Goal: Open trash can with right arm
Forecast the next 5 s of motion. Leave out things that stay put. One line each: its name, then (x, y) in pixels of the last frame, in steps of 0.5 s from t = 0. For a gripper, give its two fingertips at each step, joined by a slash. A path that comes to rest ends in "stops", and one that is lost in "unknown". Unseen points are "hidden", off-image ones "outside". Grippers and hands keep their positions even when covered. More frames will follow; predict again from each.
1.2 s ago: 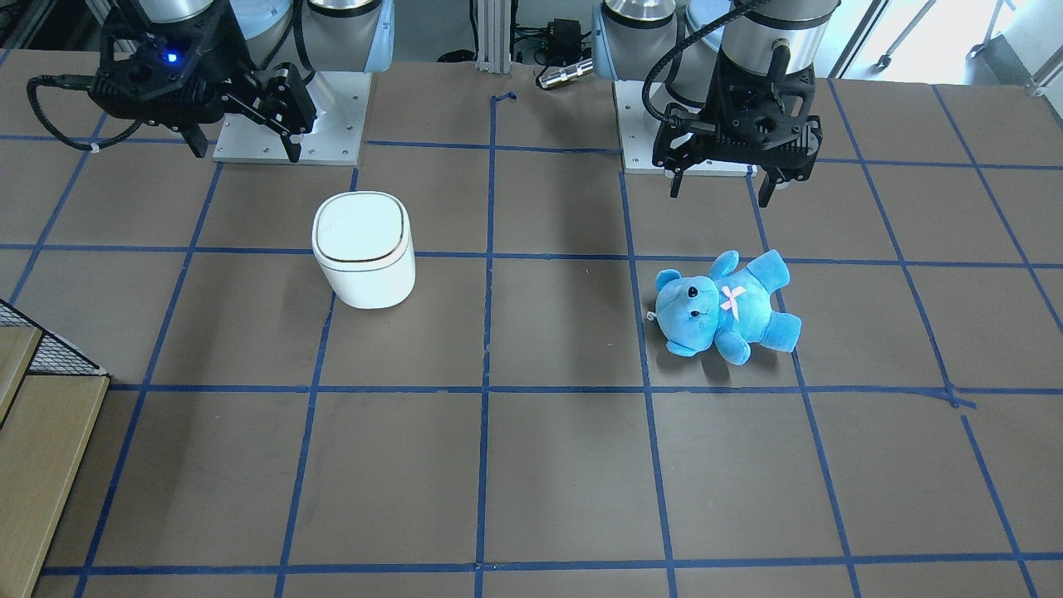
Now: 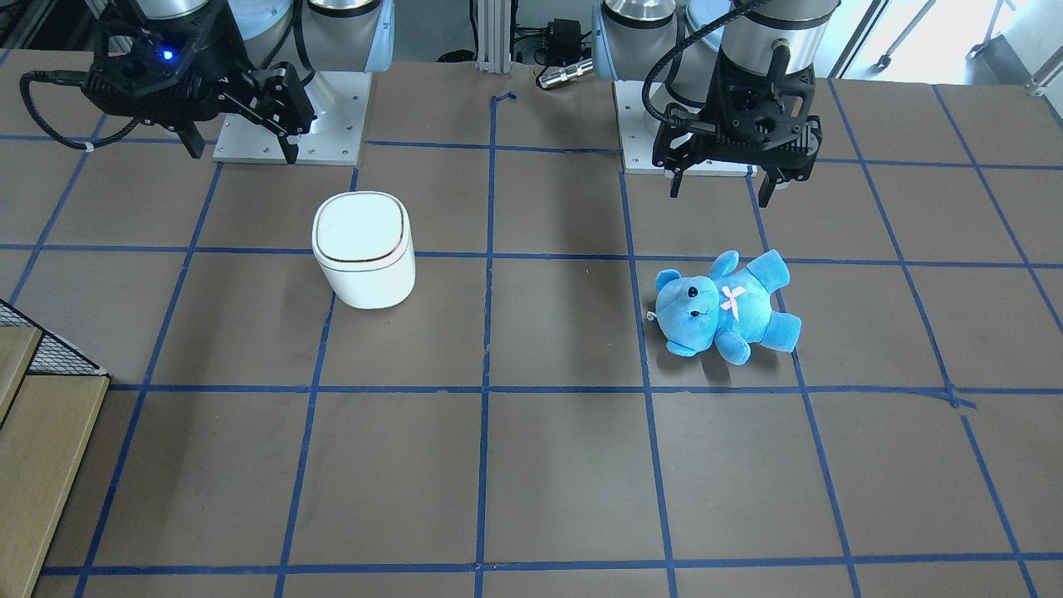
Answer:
robot's right gripper: (289, 150)/(200, 146) (289, 147)/(199, 143) (287, 149)/(196, 145) (286, 149)/(196, 144) (287, 147)/(197, 142) (288, 148)/(199, 142) (290, 148)/(202, 142) (282, 155)/(228, 150) (277, 159)/(271, 158) (290, 172)/(290, 172) (302, 185)/(302, 185)

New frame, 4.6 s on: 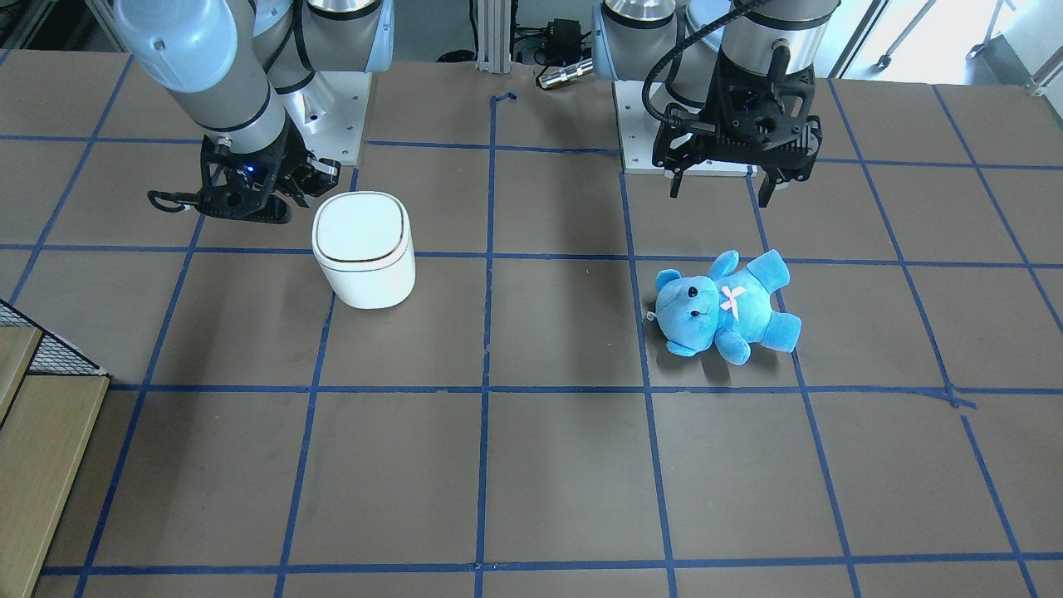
robot's right gripper: (293, 176)/(293, 176) (303, 185)/(303, 185) (312, 185)/(312, 185) (317, 188)/(317, 188) (306, 176)/(306, 176) (285, 165)/(239, 161) (270, 170)/(180, 158) (278, 180)/(189, 169) (290, 184)/(202, 175) stops

